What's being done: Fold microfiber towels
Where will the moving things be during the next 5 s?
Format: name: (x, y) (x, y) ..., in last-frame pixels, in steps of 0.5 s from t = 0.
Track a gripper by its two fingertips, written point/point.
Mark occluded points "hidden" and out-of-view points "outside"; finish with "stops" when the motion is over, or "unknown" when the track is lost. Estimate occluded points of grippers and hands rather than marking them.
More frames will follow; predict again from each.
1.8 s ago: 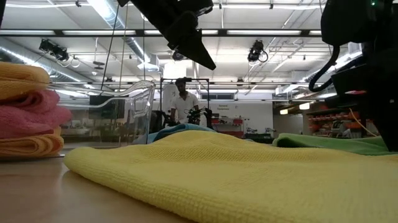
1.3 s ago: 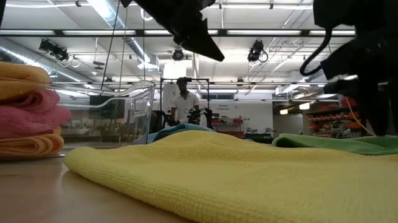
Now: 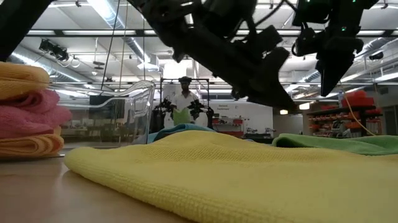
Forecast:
green microfiber towel: (342, 145) (342, 145) (340, 145) (337, 146) (334, 146) (334, 146) (332, 144) stops
robot's left gripper: (294, 108)/(295, 108) (282, 142)/(282, 142) (278, 149)/(278, 150) (264, 153)/(265, 154) (261, 149)/(262, 149) (261, 149)/(261, 150) (261, 149)/(261, 150) (261, 149)/(262, 149) (287, 127)/(288, 127) (287, 131)/(289, 131) (288, 129)/(290, 131)
robot's right gripper: (327, 95)/(325, 96) (325, 106)/(325, 106) (330, 121)/(330, 121) (343, 136)/(342, 135) (352, 146)/(352, 145) (349, 147)/(349, 147) (340, 131)/(340, 131) (345, 129)/(345, 129) (335, 131)/(335, 131) (327, 132)/(322, 127) (341, 131)/(330, 131)

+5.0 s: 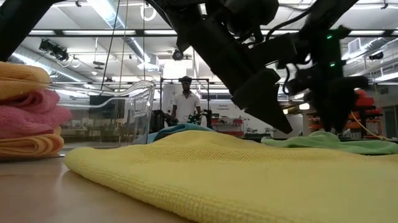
green microfiber towel: (329, 144) (329, 144) (334, 142) (338, 141) (342, 139) (346, 138) (345, 138) (331, 126) (331, 114) (330, 110) (327, 131)
robot's left gripper: (288, 129)/(290, 131) (286, 132)/(287, 134) (276, 136)/(276, 137) (256, 123)/(256, 123) (280, 125)/(280, 131) (283, 141)/(282, 155) (278, 152)/(278, 155) (271, 104)/(271, 104) (269, 45)/(268, 44) (268, 66)/(267, 66) (265, 109)/(265, 110)
robot's right gripper: (341, 131)/(330, 131) (380, 141)/(364, 137) outside/(384, 151) (397, 157)/(396, 156) (394, 131)/(394, 131) (388, 130)/(388, 130) (386, 129)/(385, 130) outside outside outside (384, 119)/(383, 120)

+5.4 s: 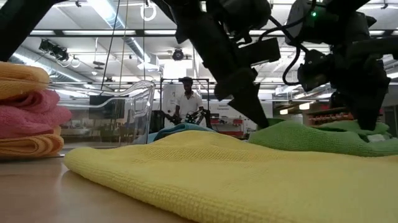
green microfiber towel: (326, 139) (325, 140) (325, 141) (325, 141) (325, 141) (325, 141) (325, 140) (323, 140) (319, 139) stops
robot's left gripper: (267, 126)/(267, 126) (262, 130)/(263, 132) (255, 106)/(256, 106) (263, 138)/(268, 136) (262, 140)/(262, 140) (250, 130)/(254, 124) (256, 147)/(262, 139) (260, 138)/(260, 138) (258, 137)/(259, 135) (253, 126)/(258, 118) (249, 142)/(254, 136)
robot's right gripper: (373, 131)/(372, 131) (369, 132)/(363, 135) (347, 107)/(340, 112) (341, 110)/(330, 117) (337, 108)/(327, 114) (333, 106)/(323, 113) stops

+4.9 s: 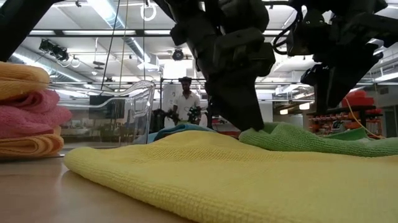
green microfiber towel: (317, 139) (316, 140) (316, 140) (316, 139) (308, 135) (306, 136) (303, 136) (305, 138) (306, 139) (302, 138) (298, 138)
robot's left gripper: (253, 137)/(259, 129) (242, 145)/(247, 139) (241, 141)/(247, 132) (250, 139)/(251, 139) (240, 120)/(241, 118) (237, 127)/(238, 125) (226, 130)/(226, 129) (224, 134)/(225, 132) (244, 102)/(248, 91) (232, 140)/(236, 138) (219, 138)/(221, 137)
robot's right gripper: (332, 106)/(321, 113) (332, 106)/(321, 113) (330, 107)/(319, 112) (329, 107)/(319, 112) (337, 122)/(325, 126) (339, 139)/(335, 139) (322, 124)/(322, 124) (320, 135)/(315, 134) (321, 112)/(313, 112) (311, 102)/(301, 104) (304, 130)/(293, 130)

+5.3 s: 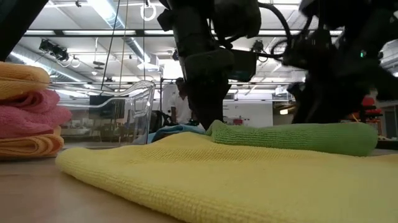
green microfiber towel: (296, 138) (291, 138) (291, 139) (292, 139) (292, 139) (291, 139) (317, 142) (318, 144) (318, 144) (319, 144) (334, 145)
robot's left gripper: (217, 142)/(218, 142) (215, 151)/(217, 151) (213, 127)/(214, 124) (206, 111)/(204, 110) (191, 80)/(190, 78) (185, 45)/(185, 42) (185, 41)/(185, 38) stops
robot's right gripper: (301, 138)/(291, 136) (312, 136)/(301, 134) (297, 111)/(288, 116) (308, 97)/(298, 104) (306, 88)/(299, 95) (284, 148)/(287, 150) (314, 152)/(311, 149) (326, 152)/(307, 147) (297, 118)/(295, 118) (325, 158)/(322, 156) (321, 154)/(305, 151)

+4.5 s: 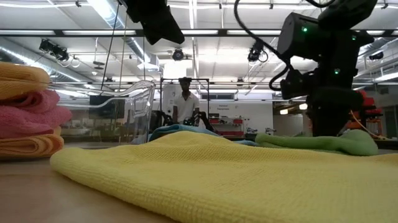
green microfiber towel: (319, 144) (334, 145) (334, 144) (334, 144) (334, 144) (334, 144) (333, 143) (333, 143) (341, 141) (349, 137) (351, 135)
robot's left gripper: (184, 41)/(183, 39) (186, 39)/(185, 37) (206, 31)/(205, 27) (214, 44)/(214, 40) (250, 54)/(252, 51) (265, 85)/(268, 84) (285, 101)/(288, 100) (316, 141)/(319, 140) (318, 154)/(320, 154) (327, 141)/(327, 141) (336, 116)/(338, 115)
robot's right gripper: (325, 158)/(322, 156) (321, 154)/(305, 151) (306, 131)/(293, 129) (330, 129)/(311, 125) (364, 156)/(341, 148) (364, 161)/(342, 152) (360, 160)/(355, 158) (376, 158)/(369, 157) (385, 153)/(378, 152) outside/(394, 138) outside/(392, 136)

